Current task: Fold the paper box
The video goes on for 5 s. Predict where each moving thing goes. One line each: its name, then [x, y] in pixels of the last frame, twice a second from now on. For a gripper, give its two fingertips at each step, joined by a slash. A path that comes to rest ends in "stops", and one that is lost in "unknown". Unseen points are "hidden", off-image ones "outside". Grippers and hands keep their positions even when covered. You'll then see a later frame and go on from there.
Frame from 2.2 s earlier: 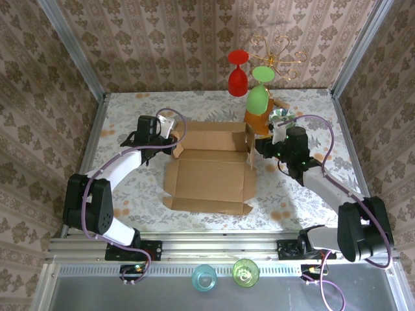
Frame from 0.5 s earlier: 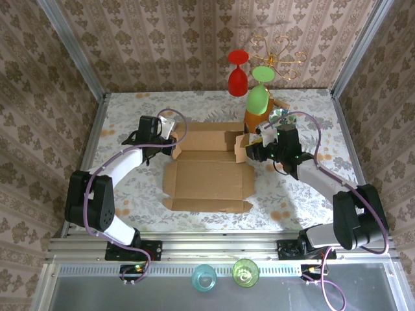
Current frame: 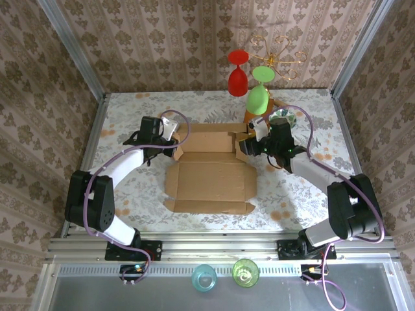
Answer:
brown cardboard box: [210, 167] [211, 167] [212, 167] [211, 167] [209, 168] [206, 167] [205, 168] [204, 169] [202, 170] [201, 171] [201, 174]
robot's right gripper: [239, 142]/[248, 137] [242, 136]/[245, 135] [244, 132]/[246, 132] [245, 134]/[246, 134] [244, 138]/[246, 138] [243, 140]/[244, 139] [241, 141]/[242, 141] [240, 141]/[242, 141] [240, 144]/[241, 144] stops

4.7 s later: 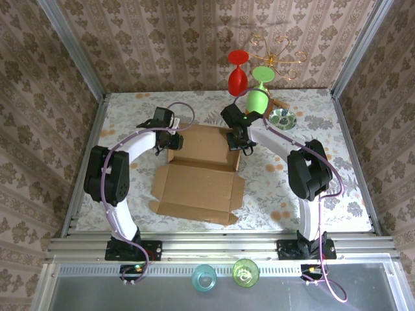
brown cardboard box: [200, 172] [201, 175] [201, 175] [200, 174] [200, 173] [199, 172] [198, 171] [196, 168] [189, 158] [193, 151] [193, 148]
robot's left gripper: [172, 143]/[179, 144] [171, 147]/[172, 148] [167, 147]/[176, 148] [161, 142]/[175, 144] [165, 152]/[173, 153] [168, 148]/[176, 150] [172, 145]/[172, 145] [167, 144]/[177, 146] [155, 128]/[170, 125] [136, 166]/[152, 158] [145, 180]/[159, 170]
robot's right gripper: [239, 146]/[240, 145] [238, 146]/[240, 146] [238, 146]/[239, 146] [238, 146]/[240, 146] [238, 146]/[239, 146] [239, 146]/[240, 146] [239, 145]/[240, 145] [237, 147]/[238, 147] [236, 151]/[237, 152] [239, 156]/[240, 157] [239, 159]/[240, 160]

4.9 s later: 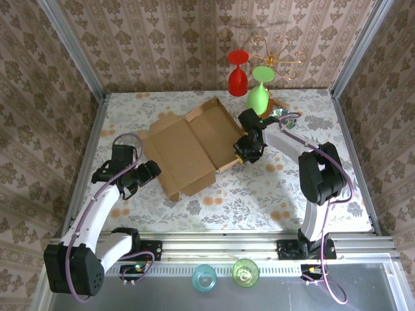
robot's left gripper: [142, 182]/[157, 171] [152, 170]/[159, 163] [150, 156]/[150, 156] [152, 140]/[152, 140] [170, 127]/[170, 127] [182, 124]/[183, 124] [183, 124]/[183, 125] [165, 110]/[175, 123] [138, 138]/[154, 144] [147, 131]/[159, 136] [161, 129]/[162, 130]
robot's right gripper: [239, 159]/[240, 160] [236, 158]/[236, 159] [230, 159]/[237, 168] [229, 145]/[241, 151] [227, 130]/[238, 126] [226, 118]/[237, 108] [228, 119]/[232, 115] [233, 124]/[233, 124] [237, 124]/[237, 124] stops

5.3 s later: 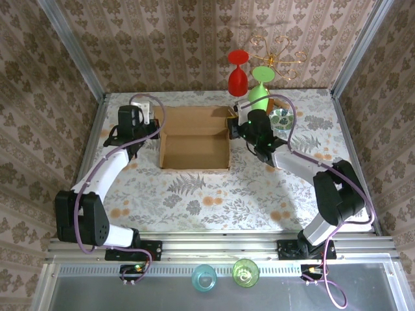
brown cardboard box: [195, 139] [193, 137] [193, 145] [193, 150] [196, 154] [197, 155] [197, 156] [198, 156] [198, 156] [198, 152] [200, 150]
robot's left gripper: [157, 123]/[158, 123] [158, 125]/[158, 125] [157, 137]/[157, 137] [158, 144]/[158, 144] [159, 146]/[160, 146] [160, 147]/[161, 147] [160, 148]/[161, 148] [161, 148]/[161, 148] [161, 148]/[162, 148] [156, 154]/[165, 152] [151, 169]/[158, 163]
robot's right gripper: [229, 118]/[229, 118] [225, 116]/[226, 116] [223, 123]/[224, 123] [225, 128]/[226, 128] [226, 134]/[231, 134] [231, 137]/[239, 138] [236, 142]/[242, 148] [222, 129]/[224, 139] [221, 138]/[222, 140] [224, 145]/[224, 145] [228, 148]/[228, 149]

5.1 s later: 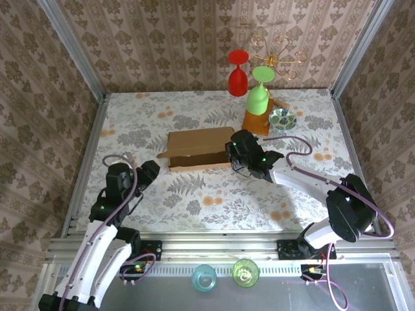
brown cardboard box: [200, 149] [201, 150] [201, 150] [202, 151] [203, 151] [206, 155] [209, 164] [206, 162] [202, 162] [199, 161] [198, 160]
robot's left gripper: [151, 170]/[157, 164] [151, 155]/[157, 147] [163, 158]/[170, 151] [170, 158]/[175, 154] [175, 157]/[176, 156] [176, 158]/[176, 158] [177, 165]/[178, 165] [173, 165]/[173, 165] [170, 163]/[170, 163] [167, 163]/[167, 163] [164, 164]/[164, 164]
robot's right gripper: [228, 149]/[228, 149] [230, 155]/[231, 155] [232, 159]/[232, 160] [233, 162]/[233, 162] [233, 162]/[234, 163] [238, 150]/[250, 160] [246, 154]/[259, 162] [235, 154]/[243, 163] [230, 150]/[235, 160] [228, 151]/[234, 162] [225, 152]/[232, 161]

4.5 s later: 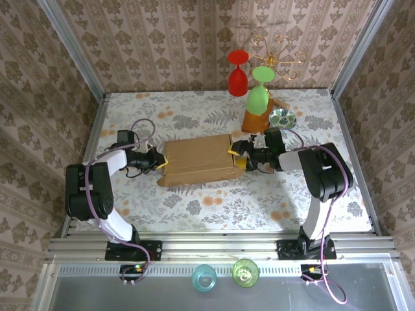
robot's left gripper: [167, 163]/[167, 163] [164, 164]/[164, 164] [163, 165]/[164, 164] [162, 165]/[163, 164] [149, 146]/[153, 139] [154, 164]/[156, 151] [168, 172]/[167, 157] [174, 169]/[172, 155] [179, 167]/[176, 153] [179, 173]/[176, 161] [170, 179]/[167, 168]
robot's right gripper: [228, 151]/[234, 162] [225, 152]/[232, 161] [226, 152]/[233, 161] [216, 154]/[221, 162] [218, 151]/[221, 161] [228, 153]/[231, 164] [229, 155]/[232, 166] [232, 154]/[234, 165] [232, 153]/[235, 164] [235, 150]/[240, 167] [253, 141]/[261, 153]

